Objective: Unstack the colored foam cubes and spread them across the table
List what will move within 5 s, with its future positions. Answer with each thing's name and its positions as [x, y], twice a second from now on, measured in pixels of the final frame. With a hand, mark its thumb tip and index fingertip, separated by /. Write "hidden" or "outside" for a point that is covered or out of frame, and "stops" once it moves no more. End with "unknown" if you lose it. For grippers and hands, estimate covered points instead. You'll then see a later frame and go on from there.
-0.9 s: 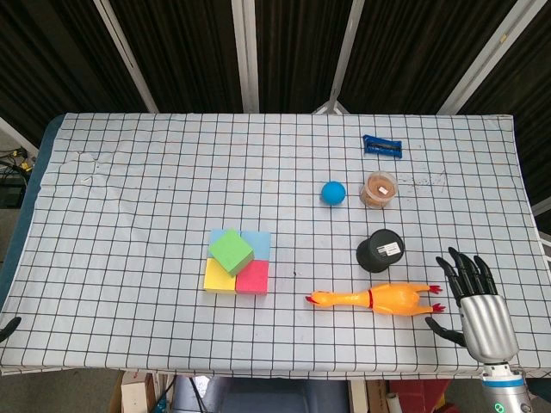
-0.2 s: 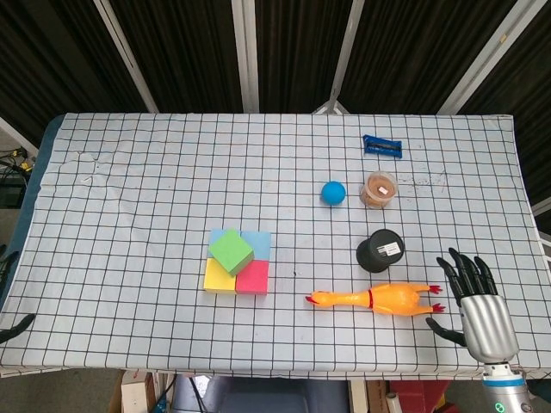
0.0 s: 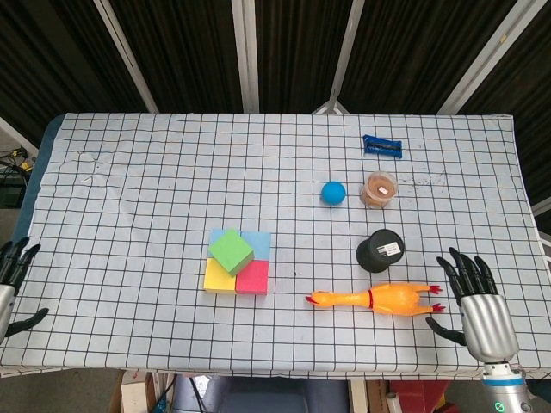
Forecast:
green foam cube: [232, 252] [232, 252] [232, 252] [232, 252] [231, 250] [220, 234] [173, 213] [140, 200] hidden [129, 181] [134, 181]
left hand: [47, 310]/[40, 245] [107, 273]/[118, 211] [158, 256]/[180, 197] [199, 265]/[226, 209] [230, 268]/[252, 225] [237, 250]/[246, 222] [190, 228]/[199, 197] [158, 213]/[170, 174] [157, 209]/[173, 158] [160, 221]/[174, 166] [165, 272]/[185, 217]
right hand: [427, 318]/[437, 257] [424, 318]/[432, 258] [426, 318]/[435, 258] [433, 317]/[445, 256] [438, 315]/[452, 254] [438, 315]/[453, 254] [435, 315]/[449, 254] stops

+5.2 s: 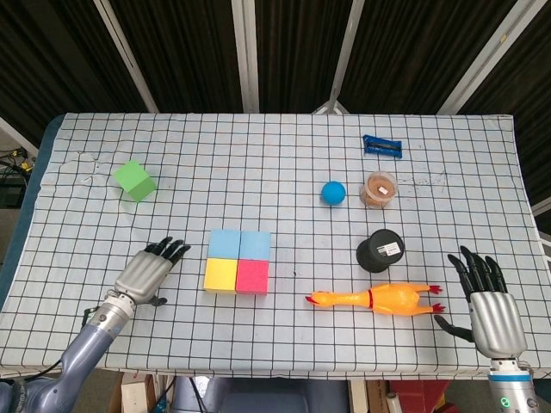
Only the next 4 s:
yellow foam cube: [220, 276] [220, 276] [220, 276] [219, 274] [208, 246] [167, 188] [148, 230] [114, 270] [121, 271]
light blue foam cube: [225, 246] [232, 245] [244, 243] [240, 244] [232, 222] [210, 225] stops
light blue foam cube: [255, 247] [262, 246] [274, 244] stops
left hand: [166, 300]/[190, 246] [194, 299]/[218, 247] [215, 295]/[238, 244] [214, 292]/[232, 250] [201, 264]/[221, 228] [170, 218]/[184, 184] [143, 253]/[153, 212] [111, 291]/[122, 243] [119, 293]/[134, 234]

